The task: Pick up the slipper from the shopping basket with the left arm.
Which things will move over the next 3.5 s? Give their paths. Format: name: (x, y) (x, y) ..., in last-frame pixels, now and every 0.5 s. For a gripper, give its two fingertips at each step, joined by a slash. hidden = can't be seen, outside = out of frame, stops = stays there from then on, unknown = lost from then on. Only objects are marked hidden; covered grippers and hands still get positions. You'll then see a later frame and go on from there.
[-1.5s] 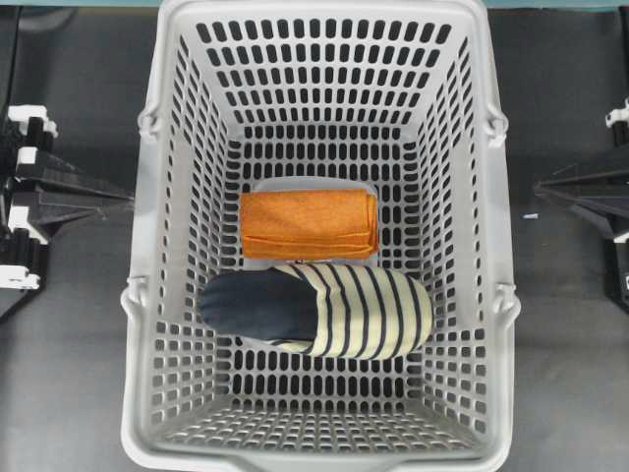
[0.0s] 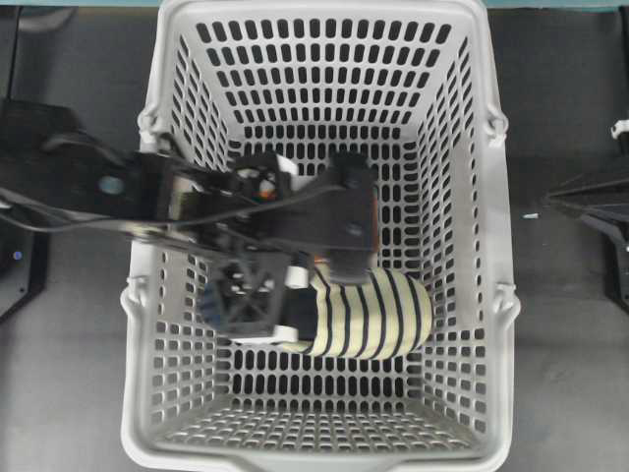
striped slipper with navy toe: (316, 310) (316, 310) (316, 310) (311, 303) (304, 294) (304, 283) (314, 270) (322, 259)
left gripper: (267, 187)/(258, 313) (291, 219)/(283, 331) (316, 251)/(309, 350) (318, 252)/(312, 346) (315, 245)/(308, 336) (314, 237)/(311, 325) (319, 227)/(325, 313) (322, 218)/(336, 303)
right gripper: (545, 197)/(545, 203) (543, 205)/(543, 211) (540, 214)/(540, 220) (539, 216)/(539, 222) (538, 216)/(538, 222) (539, 216)/(539, 222) (543, 216)/(543, 222) (545, 215)/(545, 221)

